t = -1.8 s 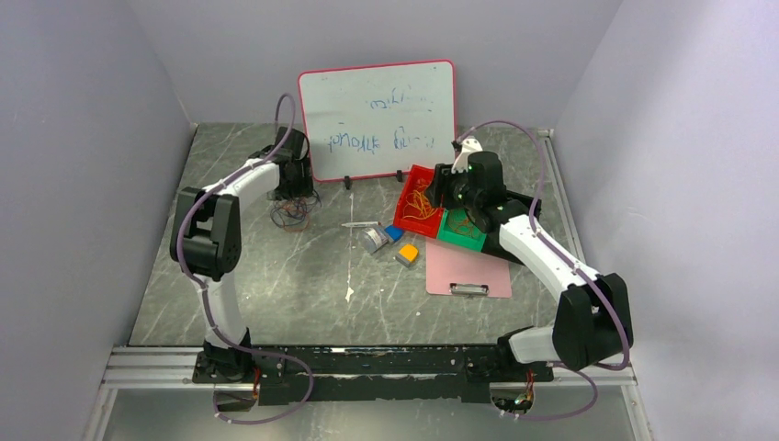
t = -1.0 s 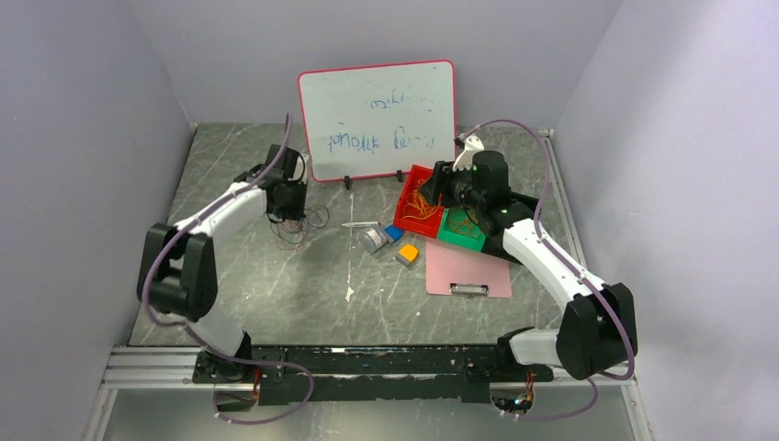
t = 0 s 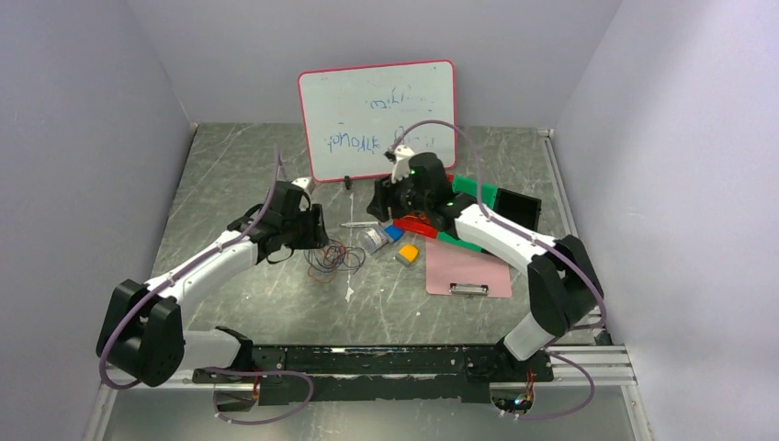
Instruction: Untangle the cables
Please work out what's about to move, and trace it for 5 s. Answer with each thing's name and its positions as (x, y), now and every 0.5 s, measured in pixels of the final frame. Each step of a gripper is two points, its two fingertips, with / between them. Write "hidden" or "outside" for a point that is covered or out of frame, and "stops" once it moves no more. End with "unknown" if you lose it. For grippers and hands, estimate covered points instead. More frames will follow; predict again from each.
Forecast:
orange cable: (327, 259) (327, 259) (330, 259) (332, 256) (333, 253) (334, 249) (341, 250) (344, 247) (367, 213) (418, 155) (453, 143)
robot's left gripper: (311, 240)/(328, 239) (305, 258)/(321, 254) (308, 259)/(319, 256) (308, 256)/(323, 252) (313, 250)/(316, 249) (314, 248)/(315, 248) stops
robot's right gripper: (369, 209)/(383, 202) (335, 226)/(346, 217) (326, 239)/(335, 229) (329, 236)/(333, 233) (330, 221)/(330, 221) (337, 220)/(337, 220) (354, 224)/(355, 224) (363, 213)/(363, 213) (394, 164)/(394, 164) (446, 121)/(446, 121) (487, 108)/(487, 108)

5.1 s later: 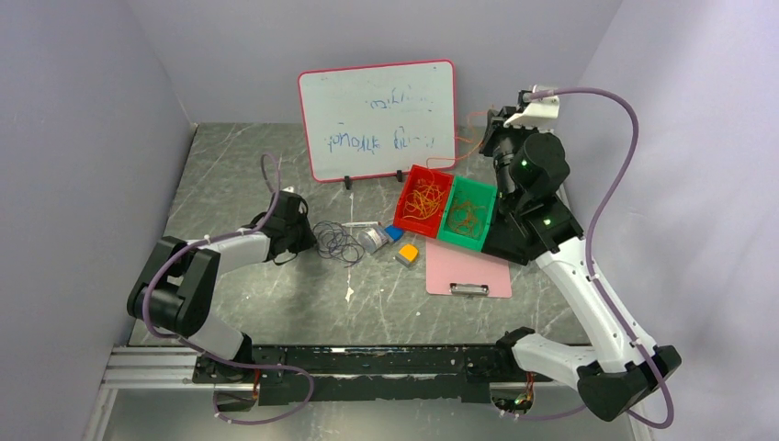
orange cable: (461, 145) (470, 173) (466, 205) (465, 212) stops
purple cable: (338, 242) (335, 240) (335, 240) (335, 240) (335, 240) (333, 238) (332, 237) (330, 233) (325, 224) (327, 219) (326, 217)
black cable: (333, 240) (331, 236) (331, 236) (331, 236) (331, 236) (329, 234) (328, 232) (327, 228) (323, 219) stops
robot's left gripper: (315, 242)/(316, 241) (311, 236)/(311, 236) (310, 237)/(311, 237) (310, 237)/(311, 237) (310, 237)/(311, 237) (309, 233)/(310, 232) (309, 231)/(310, 231) (309, 227)/(309, 227) (308, 215)/(309, 215) (312, 213)/(312, 213) (311, 210)/(312, 210)
robot's right gripper: (493, 110)/(493, 110) (495, 134)/(495, 134) (498, 165)/(498, 165) (498, 168)/(498, 168) (482, 182)/(482, 182) (470, 192)/(470, 192) (463, 208)/(463, 208) (469, 180)/(483, 182) (423, 165)/(438, 164) (356, 202)/(366, 199) (350, 215)/(361, 214)

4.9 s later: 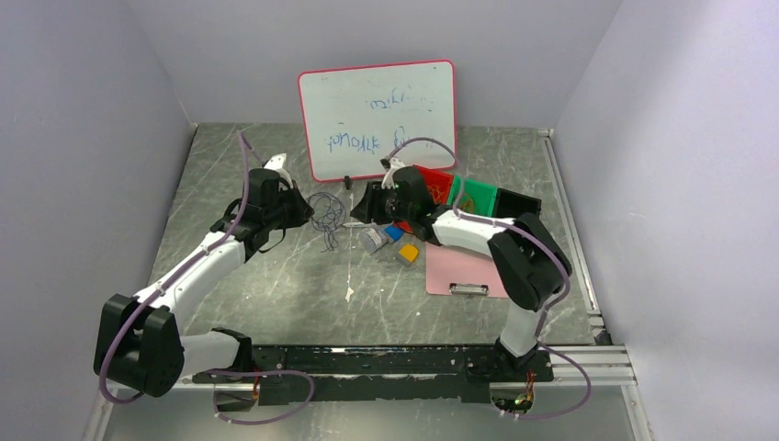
purple cable: (326, 217) (324, 219) (318, 228) (316, 227) (316, 227) (315, 227) (314, 227) (315, 226) (317, 225) (326, 217) (346, 204)
black cable: (324, 213) (321, 216) (316, 224) (315, 224) (315, 223) (314, 223) (313, 223) (314, 222) (314, 221) (308, 220) (297, 221)
robot's left gripper: (311, 210)/(312, 210) (308, 212)/(309, 212) (301, 221)/(302, 221) (300, 221)/(301, 220) (300, 220)/(300, 220) (298, 218)/(299, 218) (299, 218)/(299, 218) (299, 218)/(299, 218) (297, 218)/(298, 218) (288, 221)/(289, 220) (274, 222)/(275, 222)
robot's right gripper: (351, 213)/(361, 212) (339, 215)/(350, 213) (332, 222)/(342, 220) (328, 225)/(338, 223) (330, 223)/(341, 221) (330, 218)/(341, 215) (326, 228)/(338, 225) (329, 228)/(333, 227) (340, 218)/(340, 218) (377, 191)/(377, 191) (444, 146)/(444, 146)

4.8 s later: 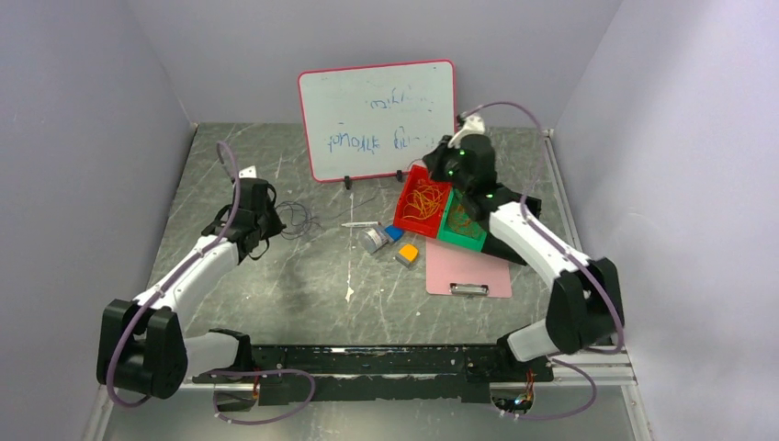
purple cable: (337, 206) (365, 199) (391, 196) (410, 196) (408, 196) (405, 196) (406, 196) (425, 194) (447, 195) (443, 195) (439, 195)
black cable: (297, 220) (296, 222) (305, 224) (322, 229) (326, 230) (327, 230) (327, 230) (323, 228) (324, 225) (331, 227) (338, 228)
robot's left gripper: (277, 223)/(277, 222) (273, 225)/(274, 225) (273, 233)/(276, 231) (282, 236)/(283, 236) (276, 220)/(293, 209) (305, 233)/(330, 226) (309, 231)/(317, 229) (298, 225)/(298, 225) (293, 225)/(300, 222) (318, 200)/(338, 198) (325, 218)/(347, 218)
robot's right gripper: (424, 158)/(424, 158) (476, 137)/(476, 137) (518, 133)/(518, 133) (543, 120)/(543, 120) (532, 118)/(532, 118) (522, 118)/(522, 118) (521, 119)/(521, 119) (582, 122)/(582, 122) (599, 121)/(599, 121) (562, 117)/(562, 117) (548, 118)/(548, 118)

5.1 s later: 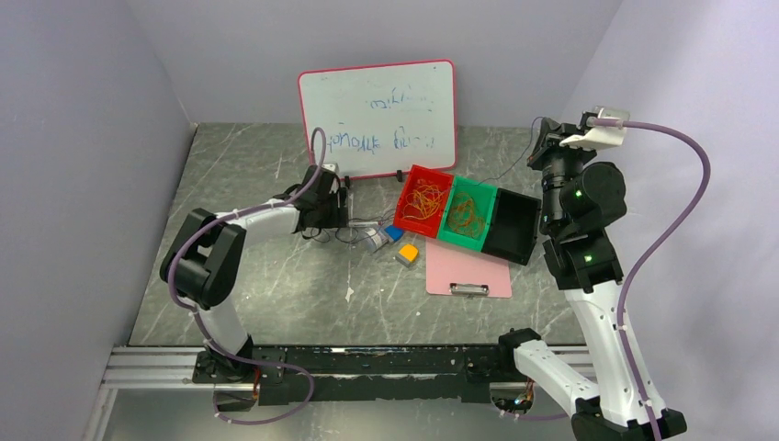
purple cable: (438, 195) (438, 195) (438, 195) (447, 186) (527, 195) (596, 200) (547, 160) (473, 127) (474, 108) (475, 90) (437, 147)
black cable: (340, 228) (342, 229) (342, 228) (325, 217) (317, 210) stops
robot's left gripper: (326, 221)/(348, 222) (327, 232)/(345, 233) (328, 234)/(329, 234) (306, 214)/(307, 214) (305, 213)/(305, 213) (303, 211)/(304, 211) (290, 219)/(310, 213) (292, 184)/(319, 181) (329, 160)/(350, 171) (351, 160)/(369, 175) (338, 154)/(357, 171)
robot's right gripper: (548, 118)/(548, 118) (544, 119)/(544, 119) (543, 119)/(543, 119) (571, 123)/(571, 123) (667, 141)/(667, 141) (703, 153)/(703, 153) (620, 106)/(620, 106) (506, 85)/(506, 85) (495, 67)/(495, 67) outside (475, 26)/(475, 26)

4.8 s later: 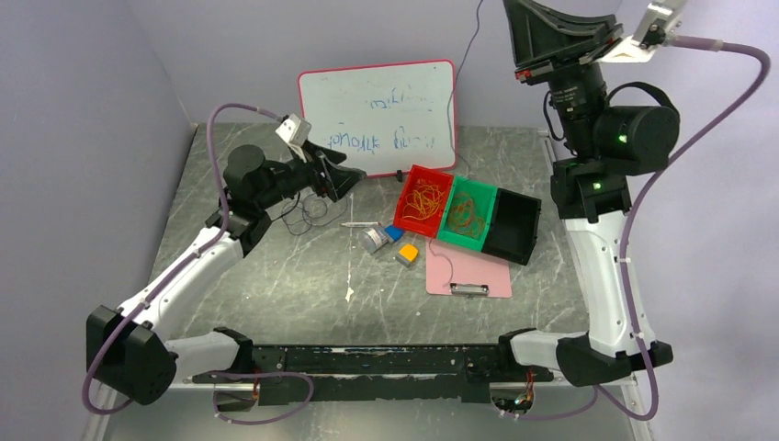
purple cable: (455, 132) (415, 165) (395, 180) (400, 175) (402, 172) (404, 163) (403, 154) (382, 190) (362, 226) (343, 257) (341, 260)
robot's left gripper: (347, 157)/(365, 173) (330, 158)/(352, 174) (344, 178)/(363, 190) (371, 193)/(387, 206) (384, 199)/(402, 208) (404, 183)/(405, 184) (394, 146)/(394, 147) (369, 149)/(370, 150) (337, 231)/(338, 231) (315, 261)/(331, 258) (305, 258)/(326, 253)
robot's right gripper: outside (439, 88)/(439, 88) (417, 133)/(417, 133) (429, 127)/(429, 127) (436, 125)/(436, 125) (441, 124)/(441, 124) (438, 114)/(438, 114) (410, 123)/(410, 123) (346, 205)/(346, 205) (347, 237)/(347, 237) (343, 247)/(349, 243)

